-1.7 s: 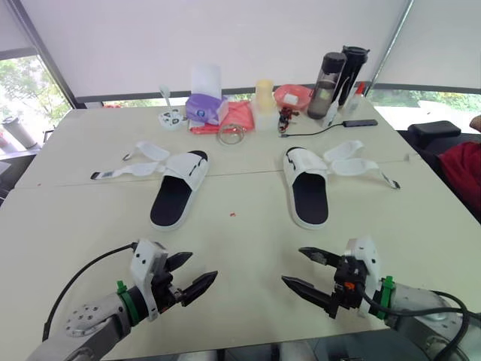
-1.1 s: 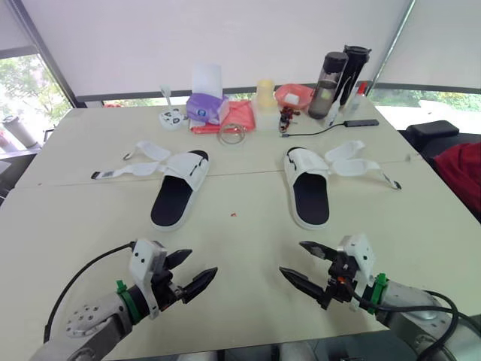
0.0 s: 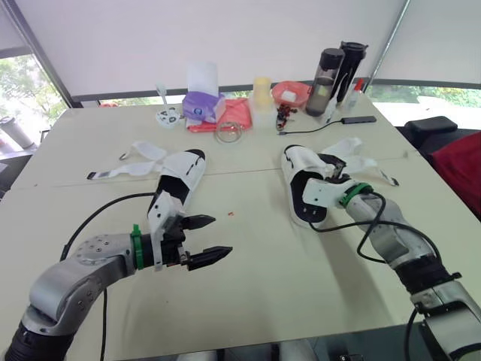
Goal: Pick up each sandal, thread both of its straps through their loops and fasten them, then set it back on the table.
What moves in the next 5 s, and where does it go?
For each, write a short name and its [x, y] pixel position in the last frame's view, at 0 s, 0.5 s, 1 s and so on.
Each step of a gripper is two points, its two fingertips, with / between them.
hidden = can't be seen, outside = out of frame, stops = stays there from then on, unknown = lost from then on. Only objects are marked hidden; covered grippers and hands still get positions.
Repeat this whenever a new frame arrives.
white and black strap sandal: [304, 184] [302, 184] [302, 182] [301, 218] [288, 233] [274, 224] [276, 232] [277, 231] [284, 233] [286, 234] [289, 234]
left gripper: [216, 219]/[233, 248] [217, 218]/[236, 246] [214, 216]/[233, 243] [210, 212]/[226, 239] [212, 209]/[227, 235] [216, 207]/[233, 232] [217, 207]/[234, 231] [219, 209]/[232, 234] [221, 207]/[233, 235] [230, 213]/[235, 227] [242, 231]/[245, 236]
right gripper: [316, 154]/[301, 176] [302, 154]/[297, 166] [294, 152]/[293, 160] [278, 199]/[279, 204] [260, 224]/[263, 229] [248, 215]/[253, 222] [255, 211]/[263, 226] [304, 193]/[302, 221] [325, 180]/[304, 199] [326, 180]/[302, 187] [311, 181]/[297, 180]

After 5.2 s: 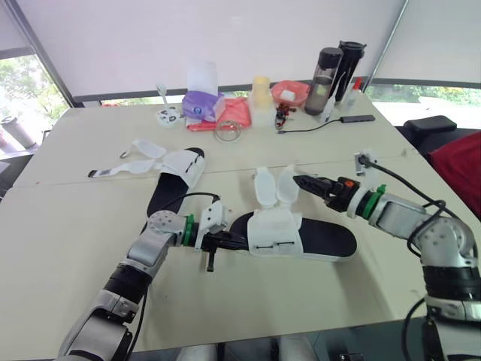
left gripper: [248, 240]/[250, 245] [249, 241]/[251, 247] [250, 241]/[251, 247] [250, 242]/[252, 248] [249, 241]/[250, 247] [249, 242]/[251, 248] [248, 246]/[250, 252] [250, 260]/[252, 264] [239, 241]/[242, 241] [243, 229]/[246, 231] [246, 222]/[249, 224]
right gripper: [300, 183]/[293, 178] [292, 177]/[280, 161] [286, 166]/[274, 153] [277, 157]/[274, 153] [269, 201]/[266, 207] [284, 228]/[282, 248] [318, 253]/[307, 277] [292, 283]/[282, 307] [286, 281]/[275, 305] [282, 275]/[271, 297] [279, 267]/[270, 284]

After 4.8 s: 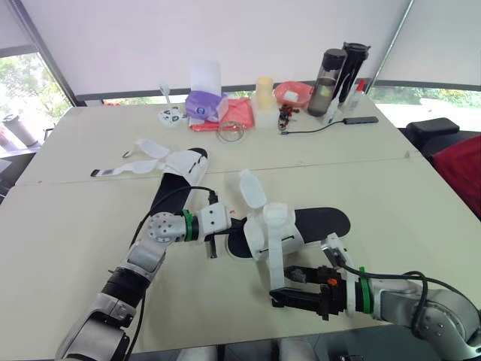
white and black strap sandal: [286, 232] [286, 232] [286, 232] [287, 232] [288, 232] [289, 233] [291, 234] [293, 235] stops
left gripper: [246, 223]/[249, 224] [246, 222]/[249, 224] [246, 221]/[249, 224] [247, 235]/[250, 239] [248, 239]/[251, 244] [249, 235]/[251, 240] [250, 234]/[252, 240] stops
right gripper: [280, 272]/[269, 293] [279, 259]/[272, 272] [279, 247]/[274, 251] [282, 223]/[278, 222] [282, 214]/[279, 213] [283, 219]/[280, 219] [284, 223]/[281, 224] [283, 226]/[280, 228] [290, 234]/[285, 239] [307, 228]/[300, 242] [301, 260]/[293, 276]

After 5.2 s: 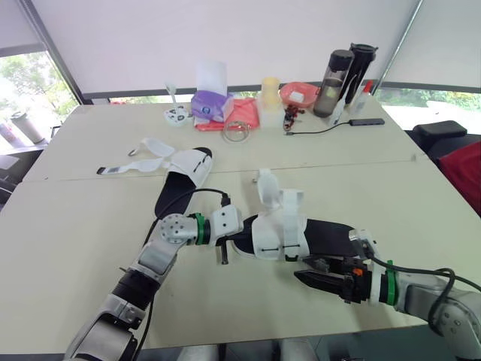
white and black strap sandal: [296, 236] [295, 235] [296, 237] [298, 237] [300, 242] [301, 247] [303, 249] stops
right gripper: [301, 259]/[293, 273] [286, 256]/[282, 265] [288, 270]/[286, 272] [291, 317]/[289, 320] [291, 294]/[289, 296] [292, 270]/[289, 273] [296, 241]/[293, 243] [301, 210]/[299, 208] [308, 199]/[297, 204] [300, 196]/[292, 201] [298, 196]/[296, 196]

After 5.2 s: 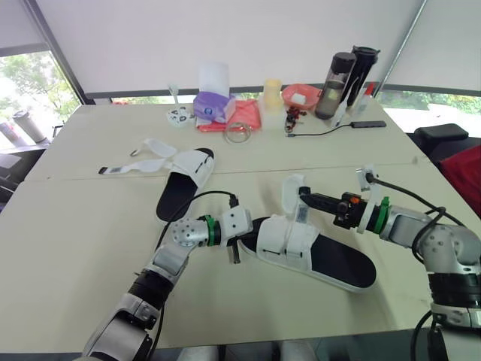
right gripper: [301, 196]/[299, 196] [305, 194]/[298, 197] [301, 194]/[298, 193] [308, 182]/[306, 180] [312, 196]/[310, 194] [307, 206]/[305, 205] [308, 210]/[300, 210] [310, 175]/[305, 171] [298, 189]/[290, 173] [286, 175]/[278, 160] [296, 181]/[287, 169]

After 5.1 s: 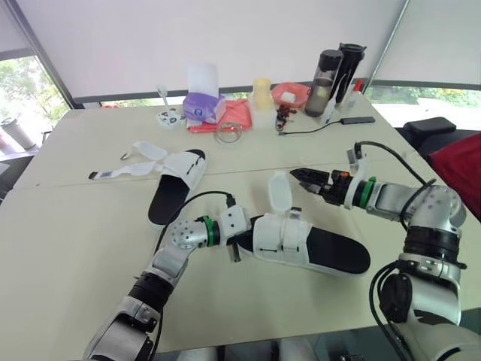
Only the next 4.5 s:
right gripper: [299, 183]/[289, 172] [290, 181]/[281, 163] [285, 178]/[277, 158] [286, 175]/[280, 161] [286, 172]/[281, 165] [279, 173]/[275, 168] [273, 174]/[269, 170] [274, 180]/[270, 178] [279, 198]/[277, 207] [288, 215]/[284, 245]

